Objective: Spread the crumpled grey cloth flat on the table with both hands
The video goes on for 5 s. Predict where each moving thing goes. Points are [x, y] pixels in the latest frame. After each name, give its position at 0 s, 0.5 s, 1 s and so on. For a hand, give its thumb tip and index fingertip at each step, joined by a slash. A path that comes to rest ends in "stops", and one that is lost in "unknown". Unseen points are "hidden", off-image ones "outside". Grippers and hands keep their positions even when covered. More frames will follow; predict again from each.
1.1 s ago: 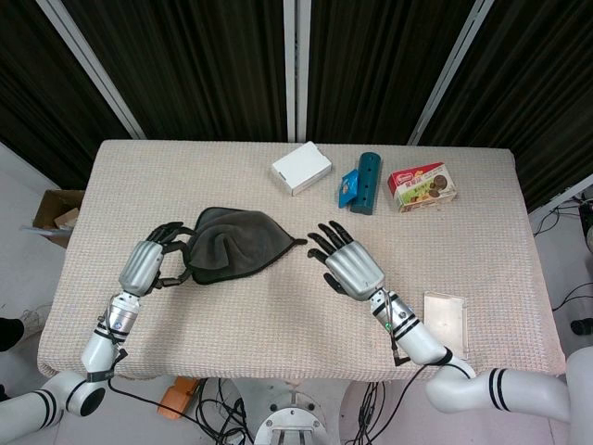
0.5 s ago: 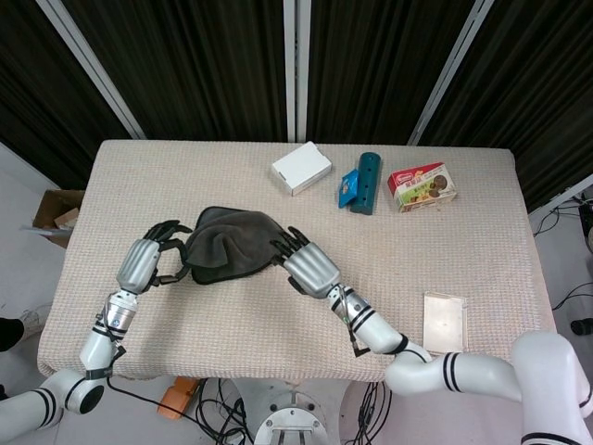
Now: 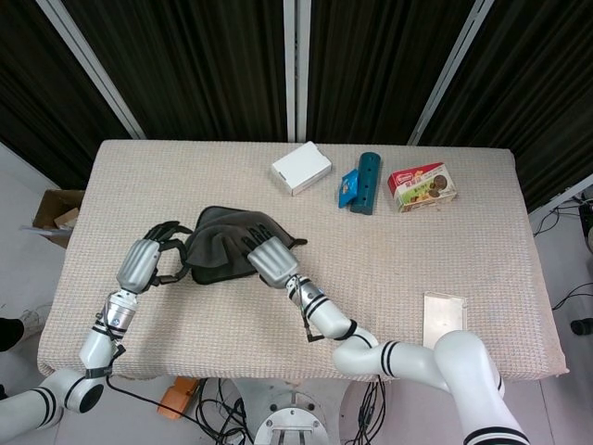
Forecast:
grey cloth: [236, 244] [235, 244] [235, 248] [252, 264] [259, 267] [260, 269] [260, 269] [260, 270] [258, 278] [258, 286] [258, 290]
left robot hand: [187, 267]/[185, 261] [183, 265]/[181, 260] [178, 266]/[176, 261] [188, 284]/[187, 278] [191, 292]/[190, 285] [191, 294]/[189, 287] [190, 293]/[188, 287] [189, 295]/[187, 289] [185, 311]/[184, 304] [188, 330]/[188, 324] [187, 333]/[189, 322]
right robot hand: [260, 274]/[243, 253] [249, 268]/[234, 248] [258, 257]/[246, 240] [294, 258]/[287, 247] [299, 270]/[289, 256] [297, 288]/[280, 276] [293, 312]/[282, 307] [291, 313]/[278, 301] [301, 327]/[287, 313] [312, 338]/[297, 321] [312, 340]/[297, 323]

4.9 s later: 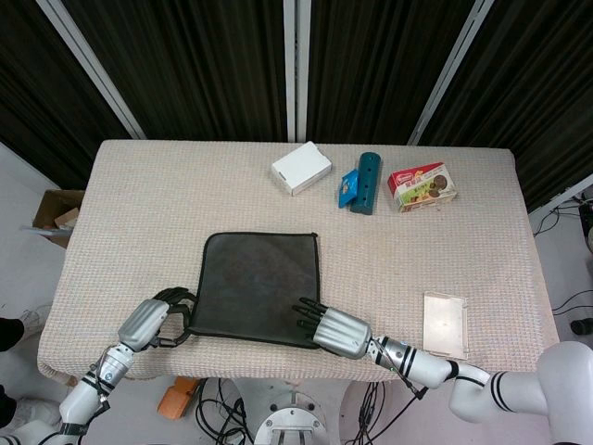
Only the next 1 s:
left robot hand: [188, 334]/[187, 327] [183, 329]/[196, 299] [145, 297]/[151, 263]
right robot hand: [312, 340]/[298, 324] [313, 337]/[291, 323] [371, 287]/[347, 247]

